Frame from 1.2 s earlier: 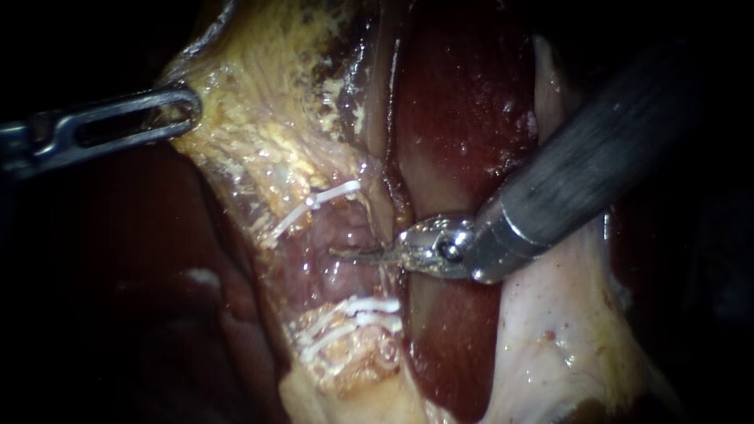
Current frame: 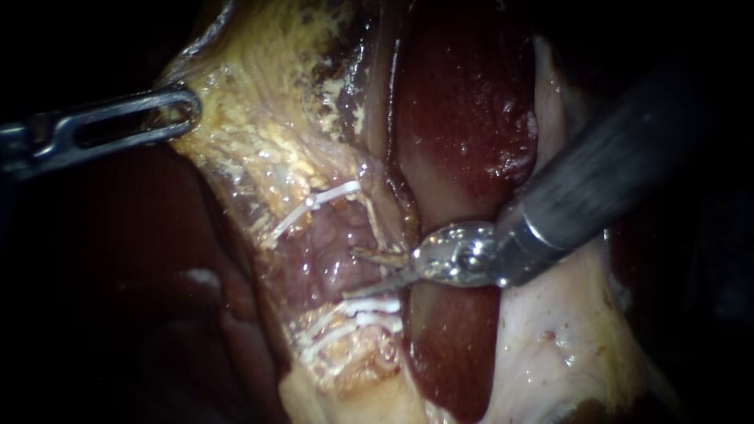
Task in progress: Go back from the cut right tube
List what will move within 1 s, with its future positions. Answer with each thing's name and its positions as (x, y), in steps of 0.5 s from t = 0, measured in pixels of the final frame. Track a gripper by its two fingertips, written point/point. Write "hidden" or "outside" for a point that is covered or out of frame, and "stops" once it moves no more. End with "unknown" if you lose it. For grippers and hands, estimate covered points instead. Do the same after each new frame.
yellowish gallbladder: (286, 108) (286, 108) (308, 110)
left gripper: (200, 105)/(197, 114) (202, 105)/(198, 114) (251, 110)/(247, 120)
right gripper: (352, 251)/(343, 296) (412, 221)/(417, 280) (441, 198)/(447, 262)

